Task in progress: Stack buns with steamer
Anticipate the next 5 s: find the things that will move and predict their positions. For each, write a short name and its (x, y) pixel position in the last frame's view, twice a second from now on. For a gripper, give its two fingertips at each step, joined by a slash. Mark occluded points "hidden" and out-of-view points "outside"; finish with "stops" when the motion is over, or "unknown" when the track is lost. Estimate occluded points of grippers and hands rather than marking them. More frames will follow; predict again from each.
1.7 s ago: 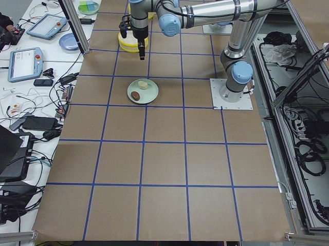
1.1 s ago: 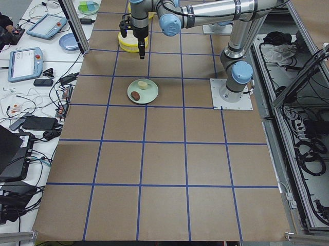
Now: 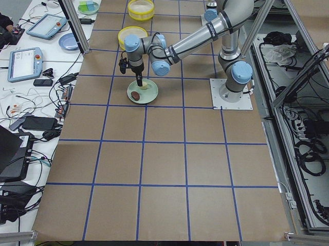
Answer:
pale yellow bun: (143, 85) (143, 85) (143, 84) (134, 72) (129, 58) (130, 42) (131, 38) (132, 39) (132, 39) (132, 39) hidden
yellow steamer tier: (141, 9) (141, 9) (141, 9) (141, 9) (141, 9) (141, 7) (140, 4) (138, 4) (135, 7) (134, 10) (133, 16)
robot's left gripper: (141, 86)/(140, 74) (143, 90)/(141, 78) (143, 91)/(142, 82) (136, 83)/(136, 81) (128, 57)/(127, 56) (129, 38)/(128, 37) (134, 39)/(134, 38) (137, 43)/(134, 34) (139, 41)/(134, 29) (136, 37)/(132, 25) (130, 47)/(127, 35)
robot's right gripper: outside outside (140, 1)/outside (141, 3)/outside (140, 3)/(140, 2) (140, 0)/outside outside outside outside (135, 1)/(135, 0) (134, 7)/(134, 7)

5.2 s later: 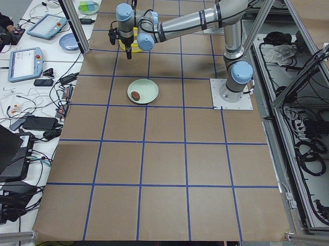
brown bun: (135, 95) (135, 95) (135, 95) (136, 95) (136, 95) (134, 87) (130, 68) (128, 44) (128, 29) (130, 31) (131, 33)
yellow steamer tier: (133, 20) (132, 26) (132, 29) stops
robot's left gripper: (130, 58)/(128, 47) (132, 83)/(135, 73) (130, 93)/(136, 84) (132, 96)/(138, 88) (134, 97)/(138, 90) (134, 92)/(135, 91) (127, 67)/(127, 66) (124, 39)/(124, 38) (128, 27)/(128, 26) (132, 31)/(129, 24) (133, 32)/(129, 19)
robot's right gripper: (134, 13)/(135, 13) (135, 21)/(135, 20) (135, 23)/(135, 22) (136, 24)/(136, 23) (135, 16)/(137, 10) outside outside stops

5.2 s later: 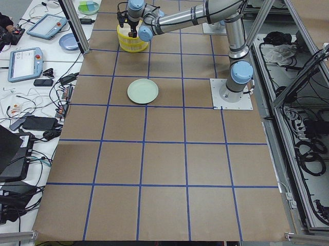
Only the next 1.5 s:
robot's left gripper: (133, 37)/(130, 25) (135, 55)/(132, 44) (137, 67)/(135, 56) (138, 65)/(137, 54)

